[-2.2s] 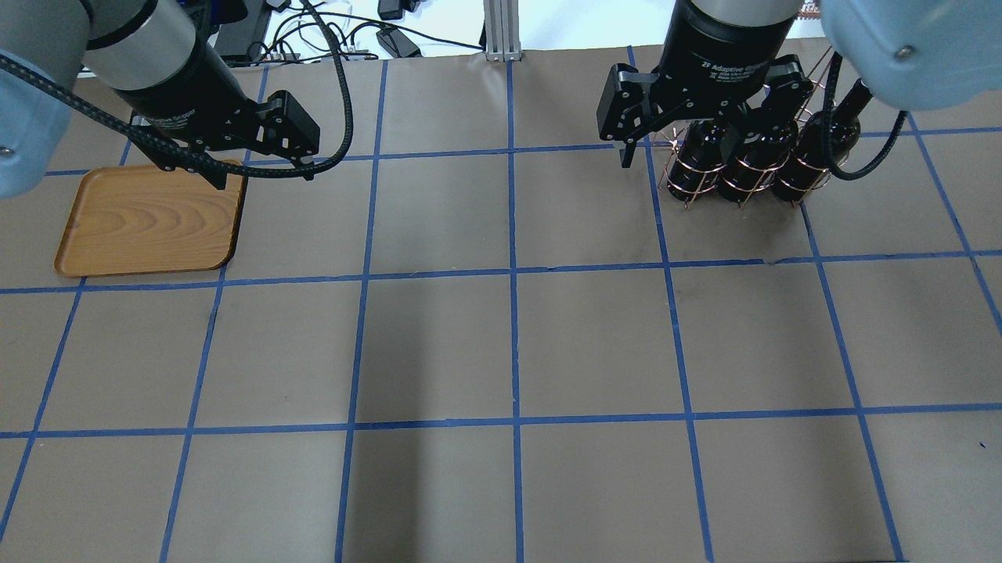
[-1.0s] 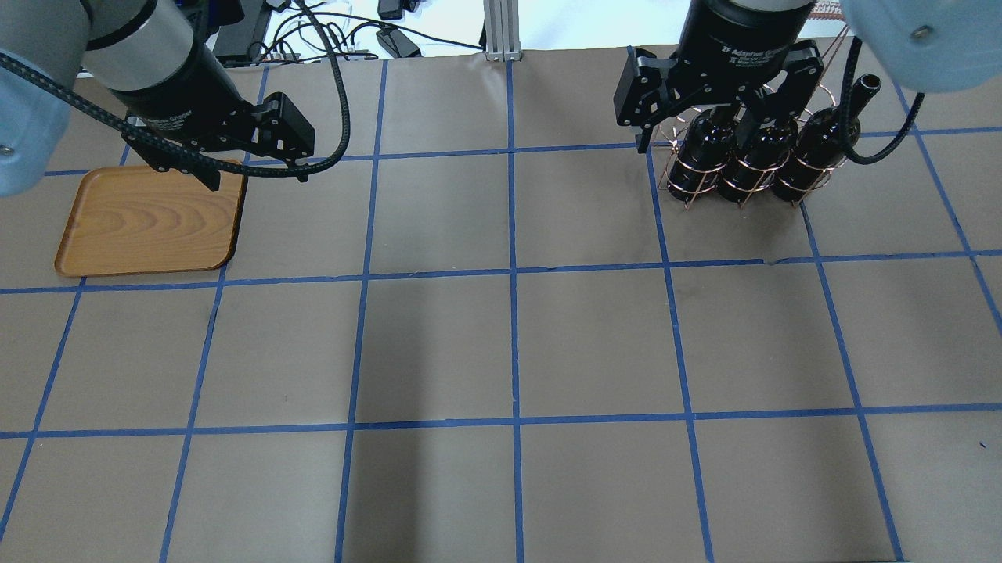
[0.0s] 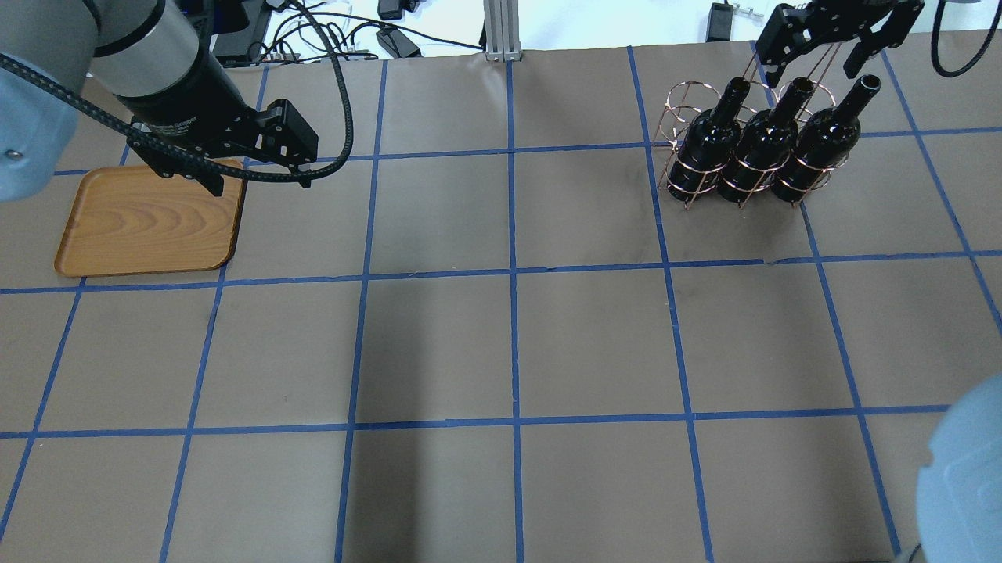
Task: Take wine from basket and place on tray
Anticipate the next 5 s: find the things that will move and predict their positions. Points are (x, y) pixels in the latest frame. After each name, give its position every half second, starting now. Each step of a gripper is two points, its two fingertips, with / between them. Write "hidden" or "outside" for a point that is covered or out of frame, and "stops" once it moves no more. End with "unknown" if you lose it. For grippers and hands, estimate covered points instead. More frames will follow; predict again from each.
dark wine bottle: (761, 145) (761, 145) (761, 145) (769, 134) (780, 116) (746, 168) (685, 241) (546, 296) (453, 312) (421, 319) (415, 328)
robot's left gripper: (223, 187)/(303, 179) (223, 189)/(304, 180) (223, 189)/(304, 181) (222, 188)/(303, 180) (221, 186)/(302, 178) (220, 186)/(301, 178) (220, 186)/(300, 177) (218, 183)/(299, 174) (159, 174)/(239, 163) (112, 170)/(189, 164) (107, 172)/(184, 167)
robot's right gripper: (777, 79)/(852, 69) (767, 99)/(831, 89) (770, 107)/(813, 100) (786, 101)/(809, 97) (810, 68)/(836, 64) (839, 77)/(872, 73) (697, 190)/(729, 189) (539, 260)/(567, 261) (426, 290)/(452, 292) (394, 298)/(420, 301) (385, 308)/(410, 310)

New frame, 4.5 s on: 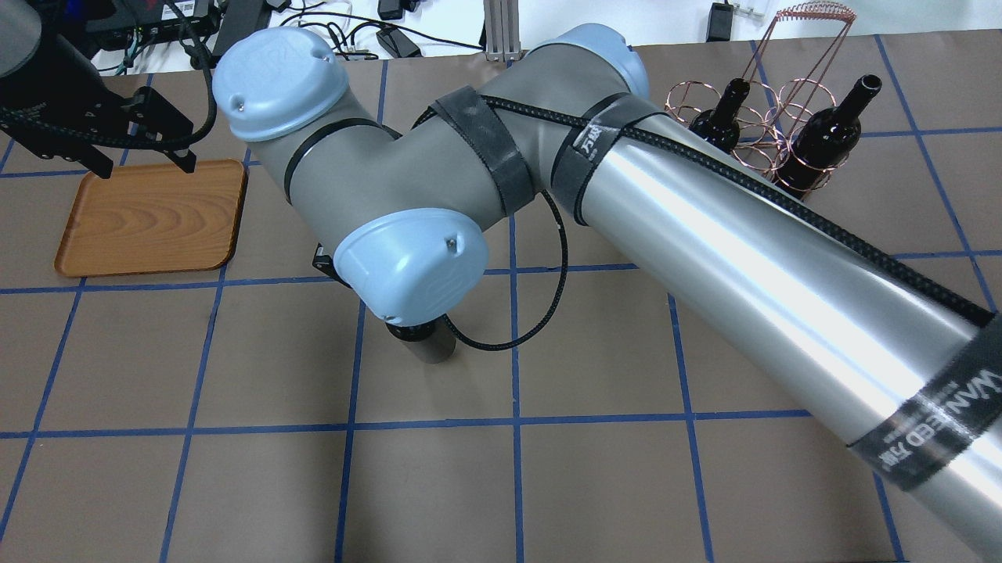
robot's left gripper: (112, 170)/(190, 164) (107, 172)/(184, 167) (107, 175)/(184, 170) (115, 177)/(191, 172) (134, 175)/(210, 172) (240, 188)/(319, 181) (348, 248)/(426, 247) (367, 284)/(441, 286) (368, 288)/(436, 289) (369, 291)/(430, 293) (378, 309)/(409, 309)
robot's right gripper: (394, 298)/(420, 301) (385, 308)/(410, 310) (384, 306)/(417, 308) (369, 292)/(429, 298) (446, 209)/(523, 215) (598, 135)/(681, 135) (641, 125)/(729, 124) (640, 134)/(728, 132) (646, 129)/(734, 126) (652, 110)/(742, 107) (657, 104)/(746, 102)

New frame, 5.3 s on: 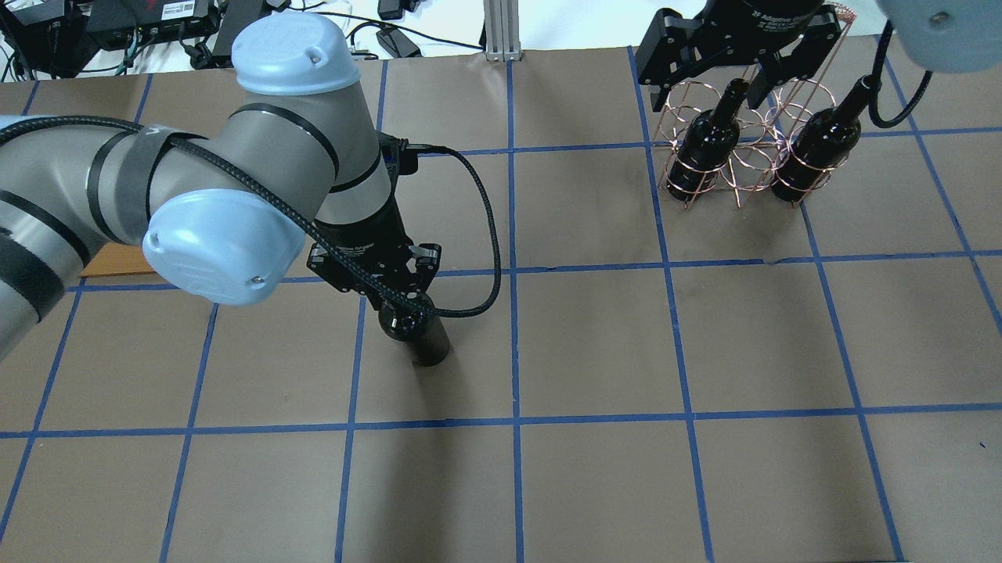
dark wine bottle: (412, 322) (357, 243) (242, 200) (140, 171) (127, 173) (118, 178) (121, 187) stops
robot's left gripper: (379, 302)/(405, 303) (315, 214)/(342, 215) (178, 149)/(202, 152) (55, 132)/(77, 137) (24, 138)/(46, 143) (43, 142)/(63, 146) (44, 152)/(64, 156) (24, 142)/(62, 149) (12, 113)/(78, 123) (102, 120)/(181, 121) (201, 138)/(286, 138)

